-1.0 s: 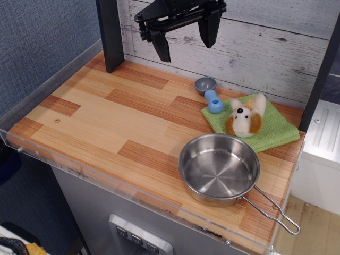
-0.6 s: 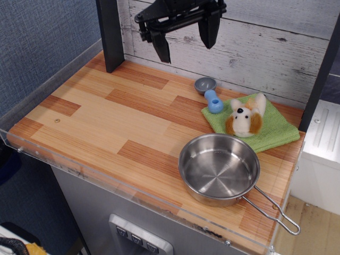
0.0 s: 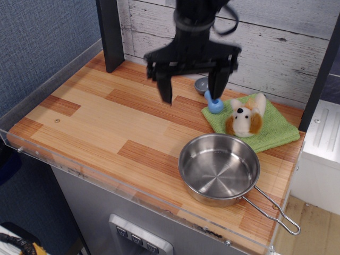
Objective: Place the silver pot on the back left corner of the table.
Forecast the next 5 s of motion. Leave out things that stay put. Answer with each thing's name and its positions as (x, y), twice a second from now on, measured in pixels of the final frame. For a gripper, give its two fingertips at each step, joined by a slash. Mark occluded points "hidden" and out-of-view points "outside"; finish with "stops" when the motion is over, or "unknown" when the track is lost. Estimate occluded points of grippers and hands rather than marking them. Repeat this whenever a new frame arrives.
silver pot: (222, 172) (222, 172) (222, 171) (222, 171) (228, 165) (235, 157) (220, 129) (175, 79) (130, 61) (111, 72) (109, 77)
black robot gripper: (168, 104)/(215, 99) (159, 149)/(204, 148) (167, 162)/(201, 162) (175, 175)/(198, 176) (181, 173)/(199, 173) (188, 166)/(200, 165) (172, 141)/(184, 138) (130, 97)/(142, 92) (92, 81)/(103, 75) (76, 89)/(86, 83) (78, 92)/(87, 86)

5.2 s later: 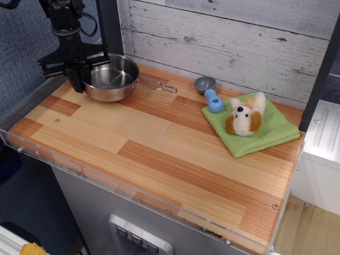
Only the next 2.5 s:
silver pot: (110, 78) (111, 84) (110, 85) stops
black robot gripper: (80, 93)/(89, 87) (83, 99)/(92, 93) (75, 103)/(95, 95) (67, 102)/(99, 92) (74, 80)/(109, 67) (81, 58)/(119, 42)

